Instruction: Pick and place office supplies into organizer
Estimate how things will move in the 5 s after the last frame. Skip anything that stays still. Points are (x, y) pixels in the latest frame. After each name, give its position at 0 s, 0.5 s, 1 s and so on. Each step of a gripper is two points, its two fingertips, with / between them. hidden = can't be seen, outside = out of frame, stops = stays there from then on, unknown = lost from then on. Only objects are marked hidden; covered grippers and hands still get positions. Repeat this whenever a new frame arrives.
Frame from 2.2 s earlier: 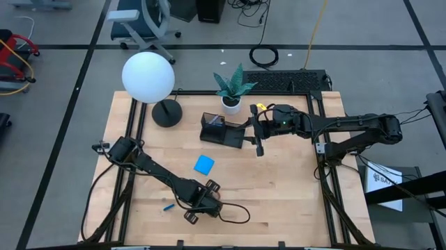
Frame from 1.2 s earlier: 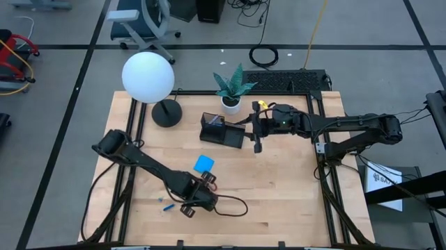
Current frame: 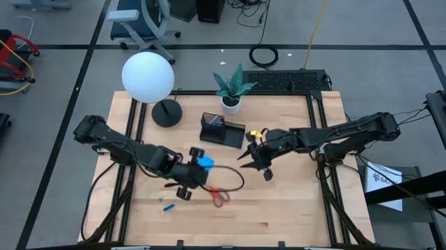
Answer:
red-handled scissors: (213, 192) (213, 192) (213, 192) (213, 192) (213, 192) (213, 192) (213, 192) (213, 192) (214, 190) (217, 187) (219, 183)
robot's left gripper: (205, 175)/(204, 177) (200, 134)/(200, 137) (194, 120)/(194, 123) (195, 120)/(196, 122) (201, 135)/(201, 137) (192, 136)/(192, 138) (188, 134)/(188, 136) stops
robot's right gripper: (240, 166)/(237, 160) (233, 179)/(230, 174) (237, 188)/(232, 183) (238, 188)/(234, 184) (240, 193)/(235, 190) (236, 198)/(230, 197) (231, 198)/(226, 196) (230, 201)/(224, 200) (230, 202)/(225, 201) (230, 199)/(225, 197) (234, 193)/(229, 191)

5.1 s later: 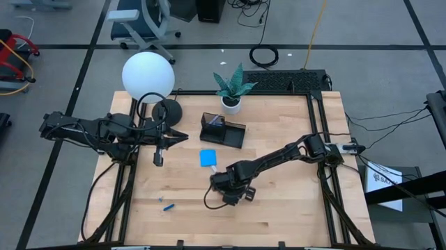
robot's right gripper: (233, 193)/(228, 191) (230, 191)/(224, 189) (235, 190)/(230, 188) (236, 189)/(230, 188) (238, 189)/(232, 188) (238, 189)/(233, 188) (236, 188)/(230, 186) (237, 187)/(232, 185) (237, 188)/(232, 186) (246, 190)/(241, 188) (244, 190)/(239, 187)

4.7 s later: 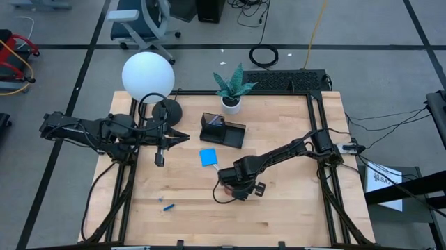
robot's left gripper: (190, 135)/(190, 138) (190, 135)/(190, 138) (190, 135)/(190, 138) (190, 135)/(190, 138) (190, 135)/(190, 138) (190, 135)/(190, 138) (195, 139)/(195, 141) (200, 142)/(200, 144) stops
robot's right gripper: (247, 191)/(241, 189) (243, 190)/(238, 187) (242, 190)/(237, 187) (241, 189)/(237, 187) (239, 188)/(239, 188) (238, 186)/(238, 186) (237, 185)/(237, 185) (239, 186)/(238, 185) stops

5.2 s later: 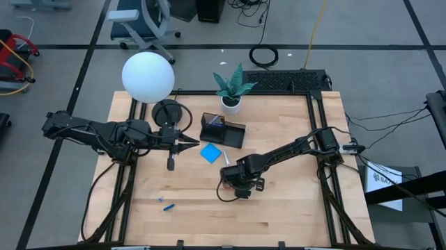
red-handled scissors: (229, 173) (226, 176) (222, 180) (221, 181) stops
robot's left gripper: (200, 141)/(200, 143) (200, 141)/(200, 143) (198, 143)/(198, 145) (201, 156)/(201, 158) (202, 164)/(201, 165) (207, 150)/(207, 152) (197, 132)/(197, 134) stops
robot's right gripper: (240, 188)/(240, 188) (233, 188)/(233, 188) (225, 181)/(225, 180) (228, 175)/(228, 175) (229, 184)/(229, 184) (231, 188)/(225, 183) (233, 190)/(227, 187) (231, 192)/(225, 189) (231, 196)/(225, 193) (229, 196)/(229, 196) (229, 194)/(229, 194)

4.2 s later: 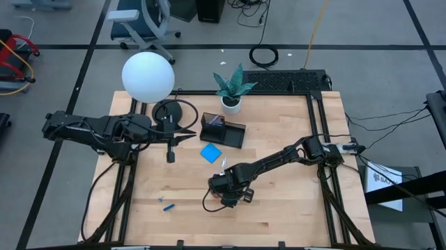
robot's left gripper: (196, 132)/(196, 134) (196, 132)/(196, 134) (196, 132)/(196, 134) (195, 135)/(195, 137) (196, 154)/(196, 156) (202, 167)/(201, 170) (212, 180)/(205, 187) (212, 193)/(204, 198) (217, 192)/(209, 196) (216, 196)/(211, 199) (218, 198)/(213, 200)
robot's right gripper: (231, 196)/(227, 195) (229, 196)/(229, 196) (227, 191)/(227, 191) (225, 189)/(225, 189) (234, 168)/(234, 168) (239, 130)/(239, 130) (243, 125)/(243, 125) stops

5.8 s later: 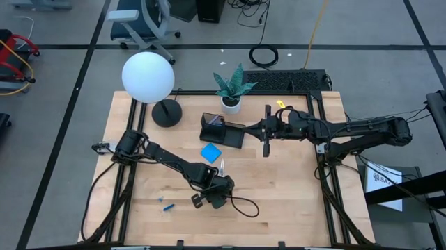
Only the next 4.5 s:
red-handled scissors: (222, 185) (221, 184) (217, 177) (216, 160) (214, 143) (213, 126) (207, 115) (201, 111) (199, 110) (203, 112)
robot's left gripper: (219, 198)/(218, 198) (219, 198)/(218, 198) (219, 193)/(218, 194) (224, 184)/(223, 186) (220, 159)/(220, 160) (214, 131)/(214, 132) (210, 119)/(210, 121) (204, 113)/(204, 114) (200, 110)/(200, 111) (205, 113)/(205, 114)

